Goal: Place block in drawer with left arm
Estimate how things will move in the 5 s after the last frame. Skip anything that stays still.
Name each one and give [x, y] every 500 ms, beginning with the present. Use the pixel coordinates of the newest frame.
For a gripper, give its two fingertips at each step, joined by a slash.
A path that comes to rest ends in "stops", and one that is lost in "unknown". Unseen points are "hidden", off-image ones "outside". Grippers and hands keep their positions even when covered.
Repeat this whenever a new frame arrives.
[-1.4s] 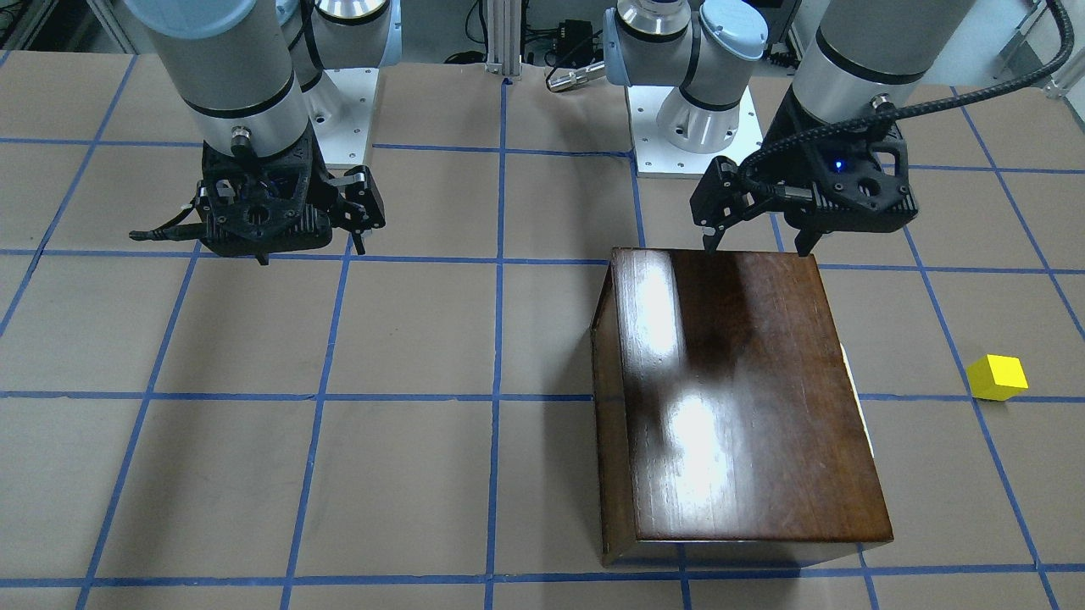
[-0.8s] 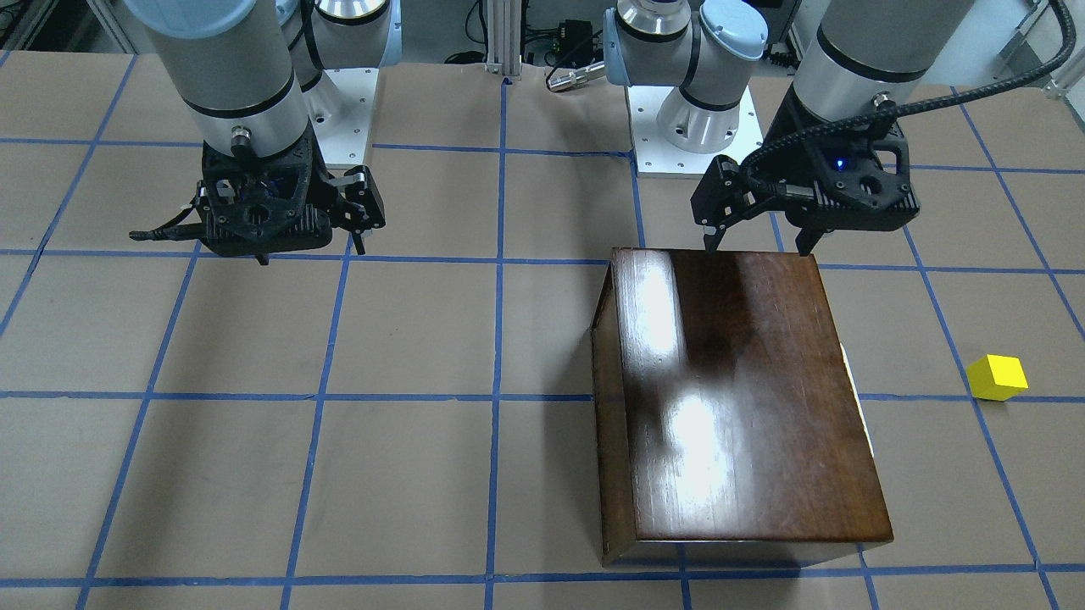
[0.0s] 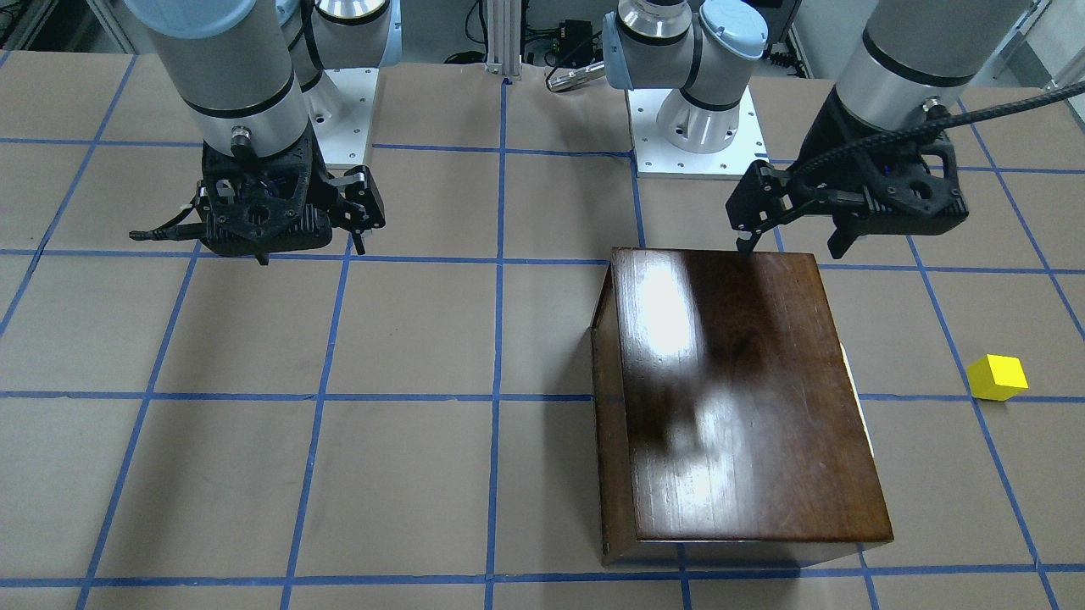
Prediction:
light wooden drawer with dark front: [749, 398] [749, 398] [749, 398] [749, 398] [749, 398] [749, 398] [749, 398] [749, 398] [754, 398] [764, 398] [788, 398]
robot's left gripper: [825, 252]/[741, 251] [901, 260]/[823, 265] [997, 268]/[928, 276] [1033, 291]/[971, 295] [981, 348]/[929, 339] [931, 385]/[886, 370] [895, 406]/[853, 390] [878, 419]/[836, 403] [871, 428]/[830, 413] [883, 430]/[842, 415] [911, 424]/[871, 411]

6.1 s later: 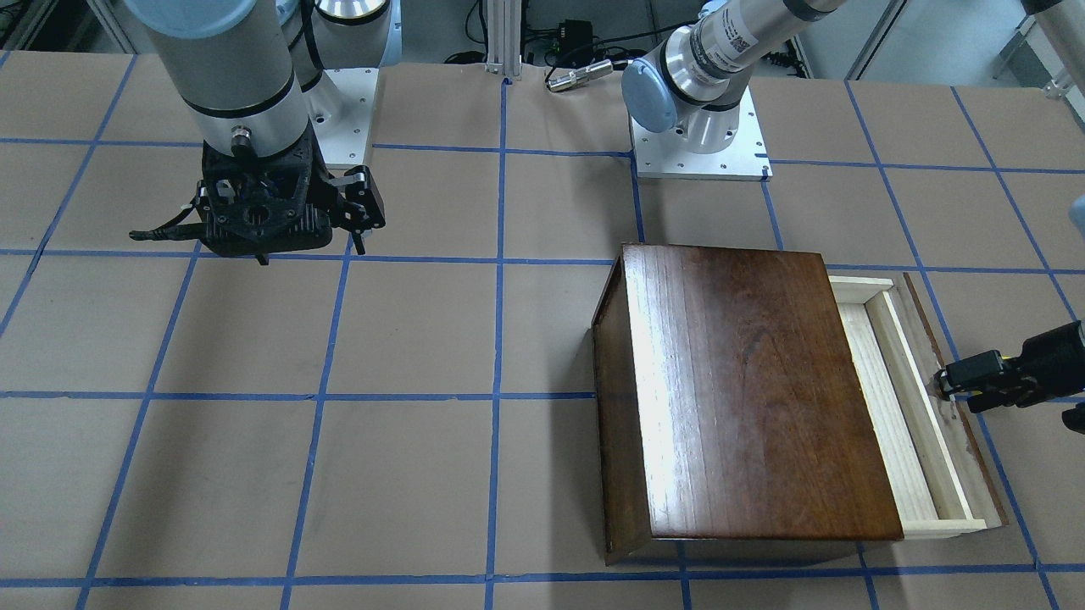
robot's left gripper: [972, 402]/[933, 390] [996, 392]/[954, 381] [1034, 354]/[986, 342] [1046, 267]/[990, 251] [1020, 199]/[960, 186] [942, 196]/[876, 193] [860, 212]/[787, 216] [836, 218]/[759, 224] [817, 231]/[739, 234] [811, 233]/[732, 236] [871, 237]/[791, 237]

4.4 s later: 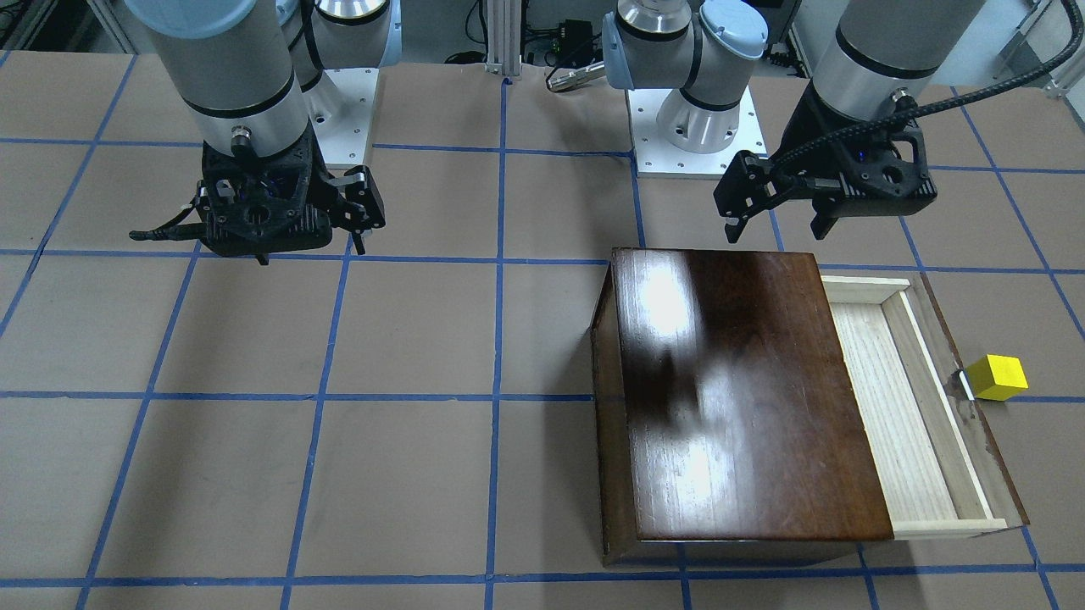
robot's left gripper: [810, 234]/[732, 236] [841, 235]/[761, 236] [956, 236]/[875, 229] [1049, 229]/[971, 211] outside/[1020, 209] outside/[1037, 243] [1059, 347]/[1032, 291] [1023, 375]/[1015, 322] [1008, 388]/[1004, 337] [997, 401]/[993, 351] [992, 401]/[988, 361]

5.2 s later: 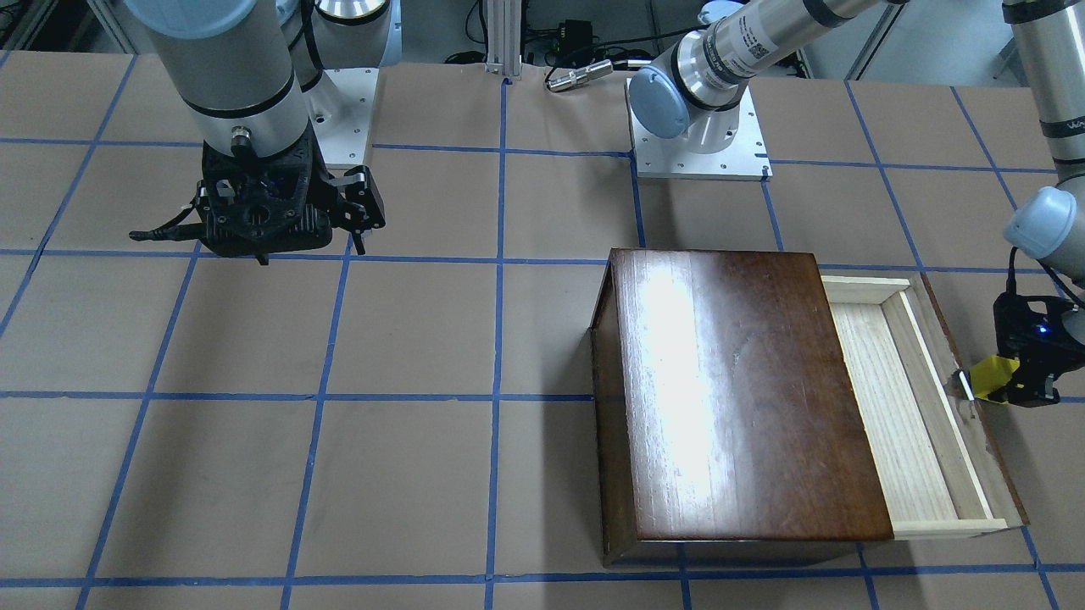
yellow block: [997, 376] [1033, 369] [1000, 368] [956, 369] [919, 374] [893, 387] [883, 391] stops
robot's left gripper: [993, 398]/[989, 369] [1035, 392]/[1026, 361] [1053, 361]/[1033, 327] [992, 370]/[966, 334] [916, 402]/[897, 365] [884, 415]/[868, 375] [907, 414]/[873, 349] [923, 332]/[872, 269] [916, 249]/[852, 195] [858, 233]/[784, 192] [778, 222]/[701, 205]

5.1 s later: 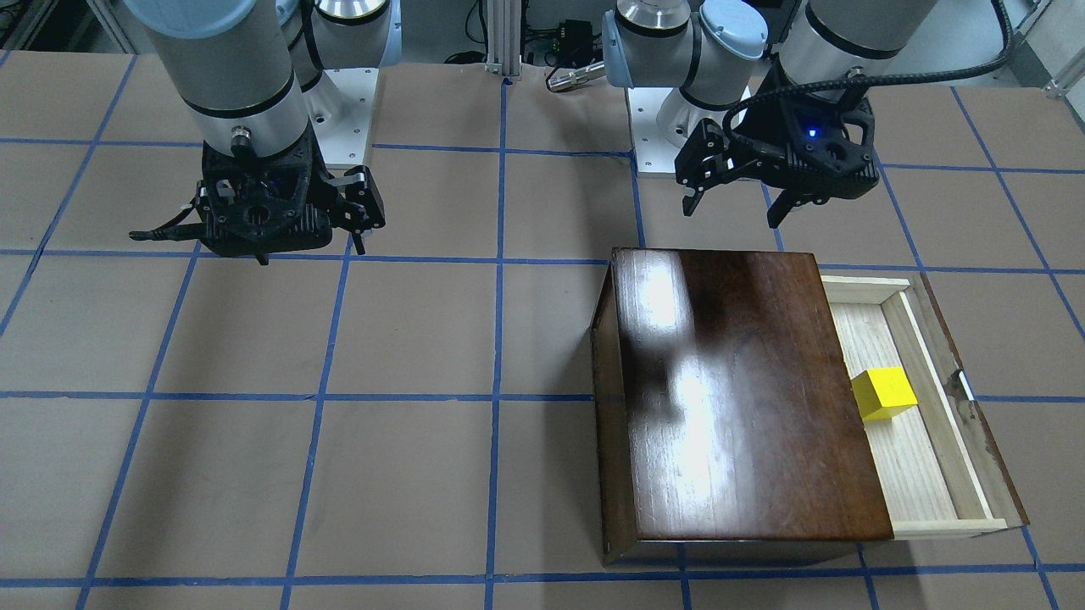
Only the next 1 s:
robot's left gripper: [770, 222]/[693, 209] [754, 232]/[676, 232] [756, 238]/[676, 238]

